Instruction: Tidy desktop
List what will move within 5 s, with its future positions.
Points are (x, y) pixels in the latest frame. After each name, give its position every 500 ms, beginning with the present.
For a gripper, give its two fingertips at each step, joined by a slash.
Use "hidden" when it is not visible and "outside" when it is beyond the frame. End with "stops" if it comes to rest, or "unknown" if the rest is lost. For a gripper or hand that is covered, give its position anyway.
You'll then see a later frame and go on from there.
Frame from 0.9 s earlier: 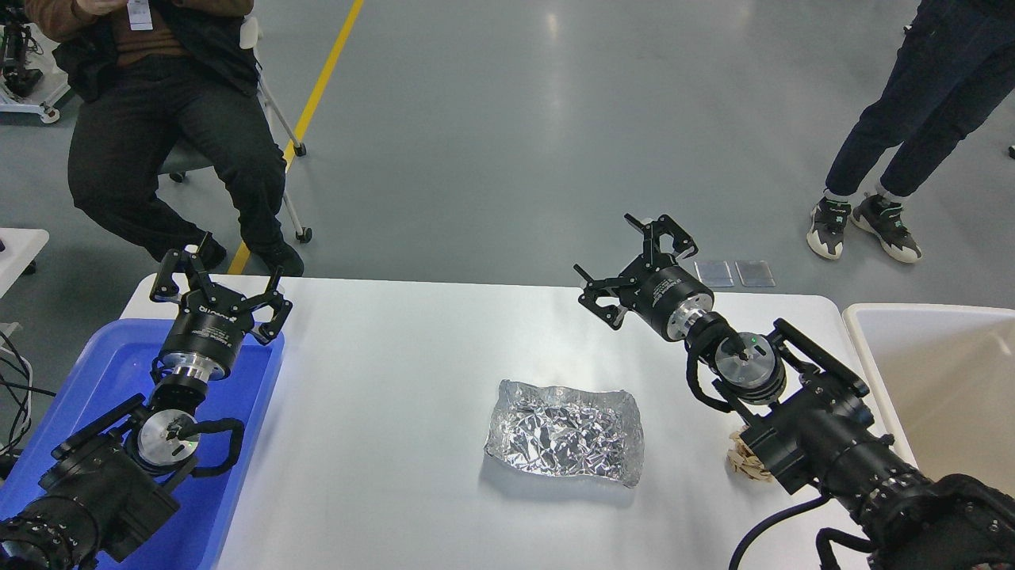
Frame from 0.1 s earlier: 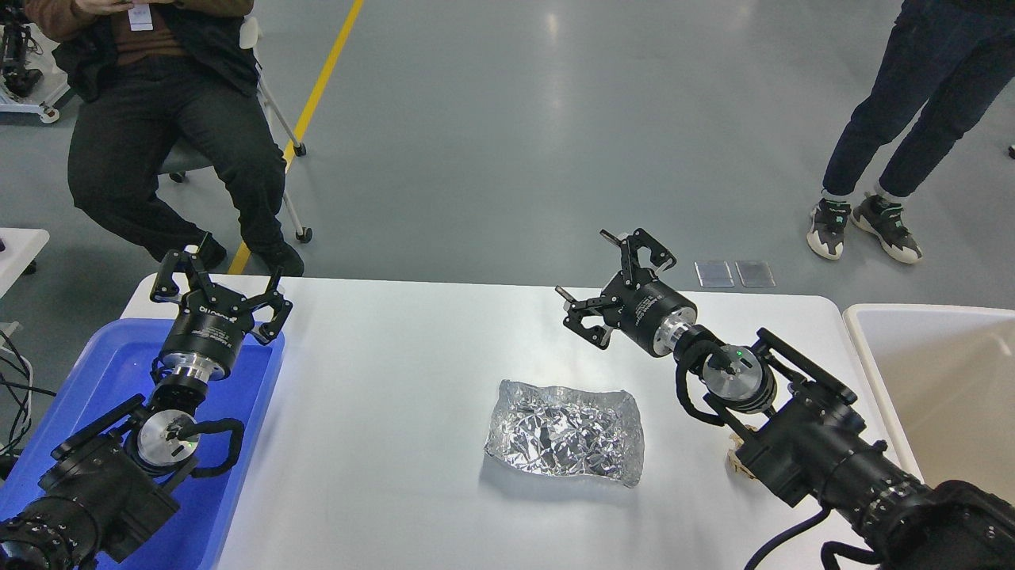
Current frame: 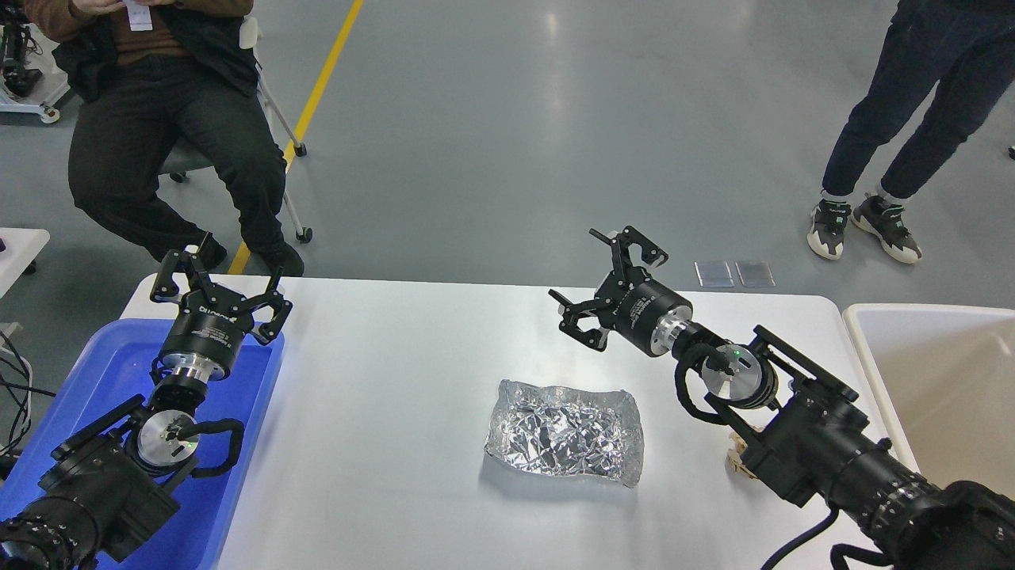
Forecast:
crumpled aluminum foil tray: (565, 432) (565, 432) (565, 432) (565, 432) (565, 432) (565, 432) (559, 446) (559, 428) (604, 355) (734, 303) (928, 287)
robot's right gripper: (595, 232)/(558, 286) (604, 262)/(607, 319) (612, 334)/(648, 361) (607, 383)/(649, 391) (599, 417)/(642, 414) (606, 419)/(611, 418) (602, 422)/(602, 422) (605, 401)/(605, 401) (654, 325)/(654, 325) (770, 288)/(770, 288) (1005, 294)/(1005, 294)

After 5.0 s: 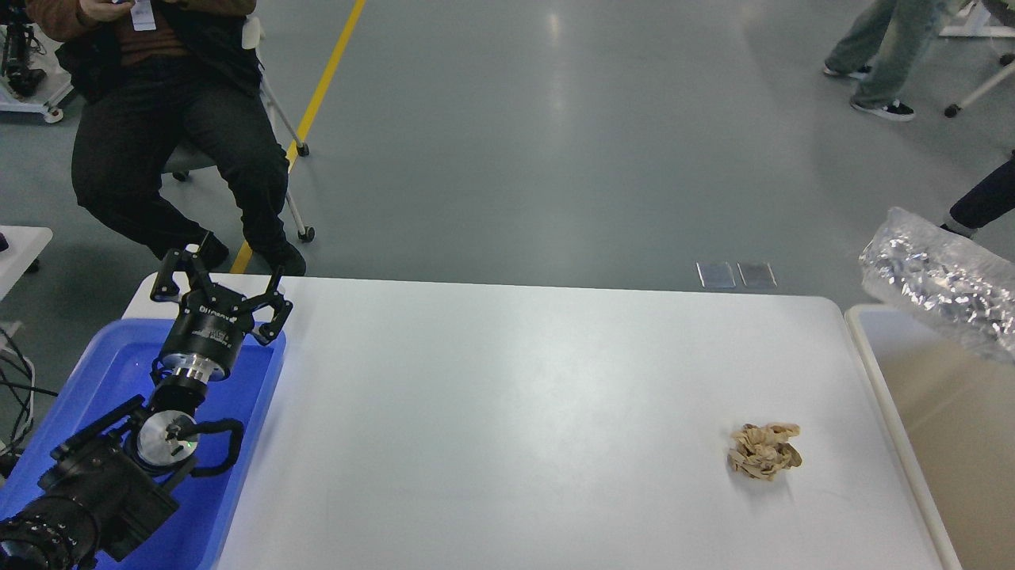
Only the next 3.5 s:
crumpled aluminum foil tray: (948, 287) hidden (1013, 364) (987, 410) hidden hidden hidden hidden
robot's right gripper: outside outside outside outside outside outside/(1012, 337) (840, 189)/(783, 232) (689, 185)/(636, 225)

